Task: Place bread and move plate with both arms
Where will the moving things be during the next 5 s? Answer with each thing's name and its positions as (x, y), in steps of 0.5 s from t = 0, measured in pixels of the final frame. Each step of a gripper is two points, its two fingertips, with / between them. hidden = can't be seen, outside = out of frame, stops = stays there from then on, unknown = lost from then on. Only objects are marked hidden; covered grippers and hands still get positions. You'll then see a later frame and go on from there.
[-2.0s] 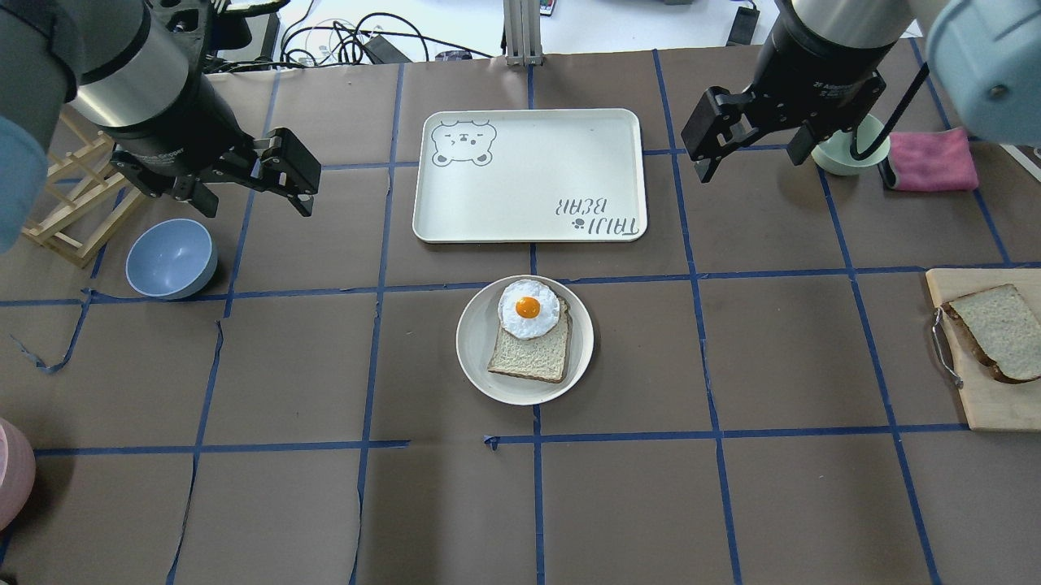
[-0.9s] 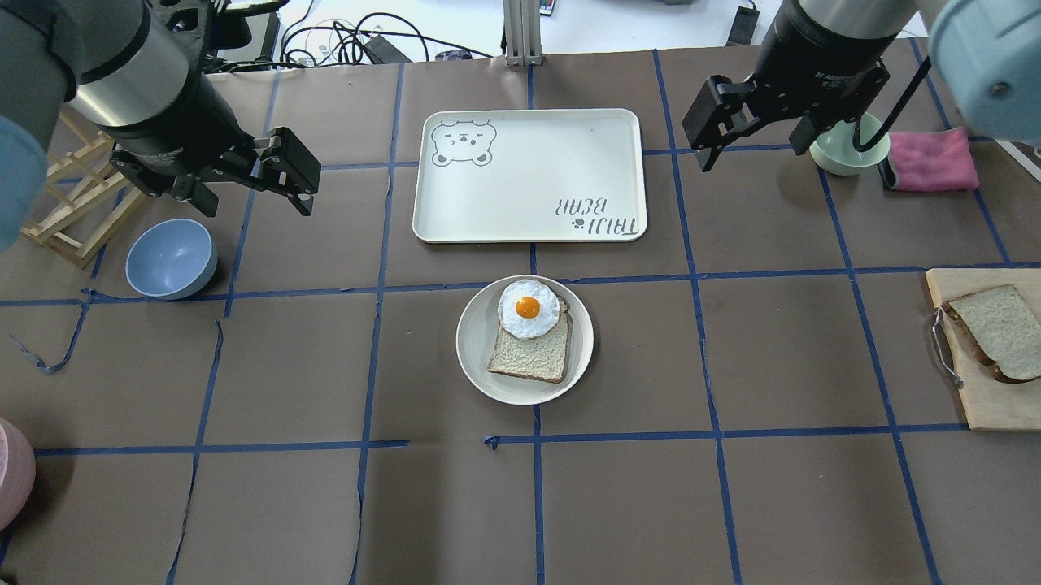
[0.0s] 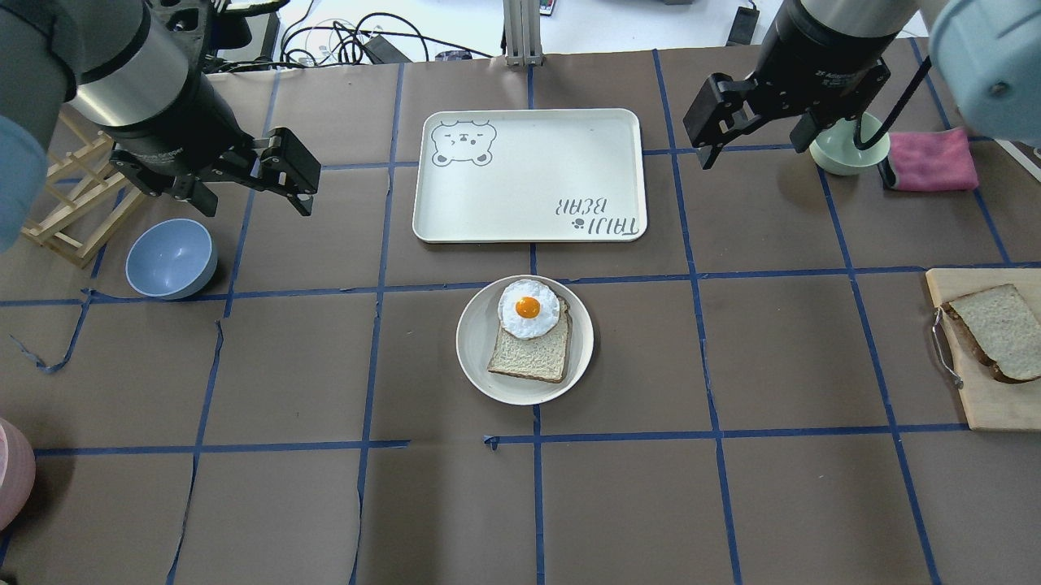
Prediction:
robot's right gripper: (706, 160)/(794, 145) (712, 161)/(799, 146) (713, 162)/(800, 147) (719, 162)/(807, 146) (733, 157)/(821, 142) (874, 154)/(958, 143) (997, 197)/outside (1019, 240)/outside (1026, 271)/outside (1025, 305)/outside (1032, 313)/outside

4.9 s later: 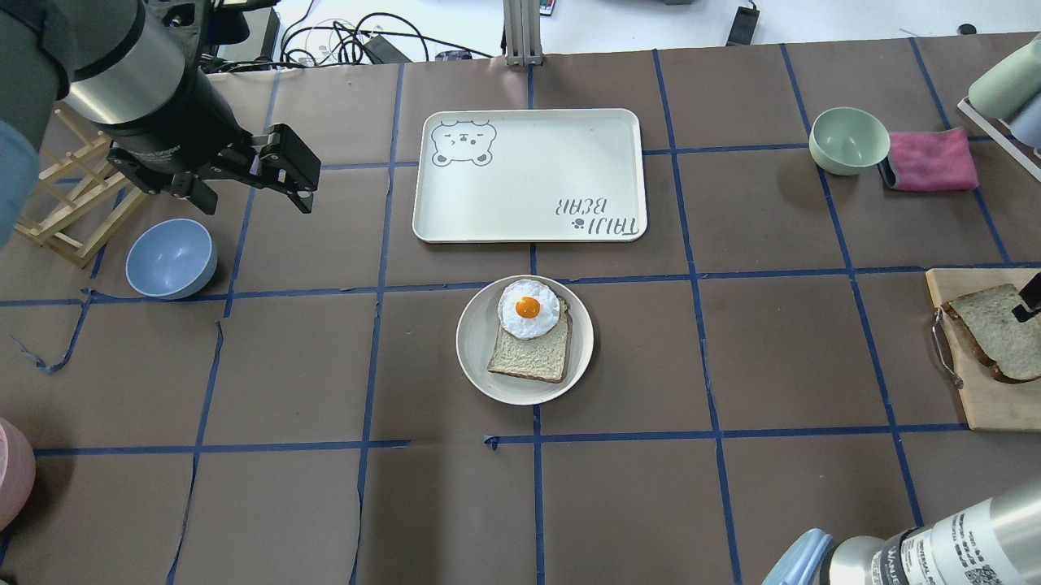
rounded bread slice: (999, 333) (999, 333) (999, 333) (999, 333) (999, 333) (1006, 327) (1011, 285) (943, 237) (762, 194) (618, 218) (559, 271)
robot's right gripper: (1030, 311)/outside (1039, 317)/outside outside (1037, 321)/outside outside outside outside (1036, 199)/(1036, 199) (798, 169)/(799, 169) (645, 192)/(645, 192) (586, 254)/(586, 254)

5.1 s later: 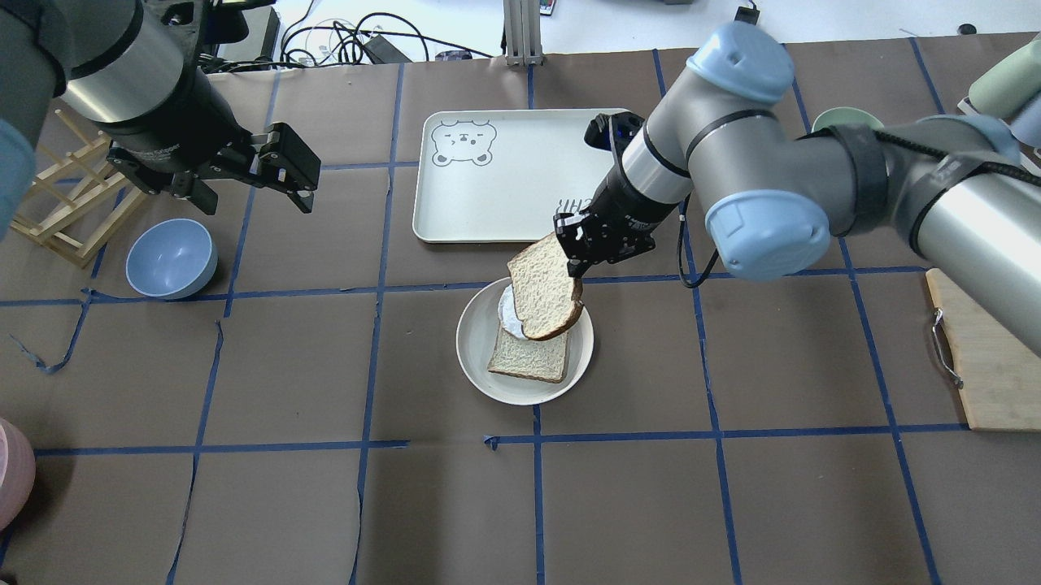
rounded bread slice: (545, 288) (528, 318) (527, 324) (533, 323) (535, 325) (535, 325) (535, 325) (535, 325) (530, 323) (533, 302) (542, 258)
round white plate: (524, 340) (524, 340) (524, 340) (524, 340) (524, 340) (524, 340) (524, 340) (524, 339) (522, 338) (527, 314) (535, 270)
square bread slice: (532, 341) (532, 341) (532, 341) (532, 341) (532, 341) (532, 341) (532, 341) (531, 341) (529, 340) (532, 318) (537, 275)
robot's left gripper: (218, 207)/(306, 204) (217, 207)/(305, 204) (216, 204)/(304, 201) (218, 201)/(305, 197) (221, 207)/(308, 200) (293, 255)/(366, 230) (386, 331)/(444, 302) (422, 379)/(474, 350) (451, 376)/(472, 365) (467, 350)/(472, 347) (469, 286)/(472, 284)
robot's right gripper: (574, 270)/(575, 270) (553, 317)/(554, 317) (555, 312)/(556, 312) (562, 308)/(564, 308) (550, 290)/(586, 293) (582, 191)/(648, 188) (658, 154)/(735, 133) (700, 146)/(787, 121) (712, 139)/(800, 122) (710, 142)/(803, 133) (711, 148)/(804, 141)

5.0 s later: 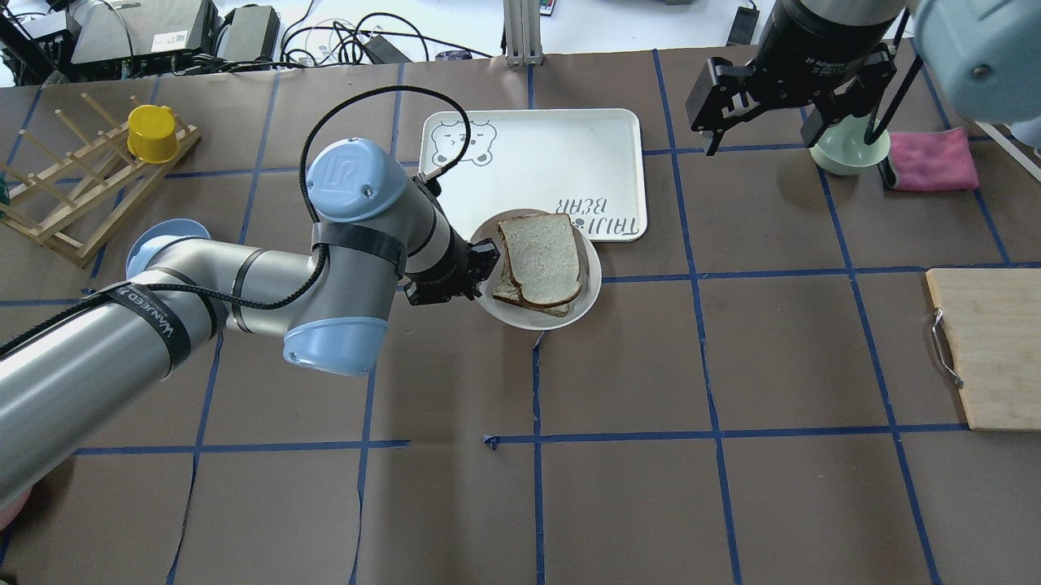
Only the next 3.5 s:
rounded bread slice: (542, 258) (536, 165) stops
round white plate: (535, 270) (525, 176) (530, 166) (536, 177) stops
square bread slice: (537, 275) (531, 180) (535, 169) (542, 178) stops
robot's left gripper: (469, 286)/(472, 284) (461, 199)/(463, 198) (472, 187)/(474, 186) (470, 194)/(477, 189) (432, 191)/(477, 161) (347, 228)/(422, 207) (262, 220)/(348, 219) (245, 213)/(332, 210)
robot's right gripper: (711, 148)/(804, 141) (708, 165)/(799, 160) stops

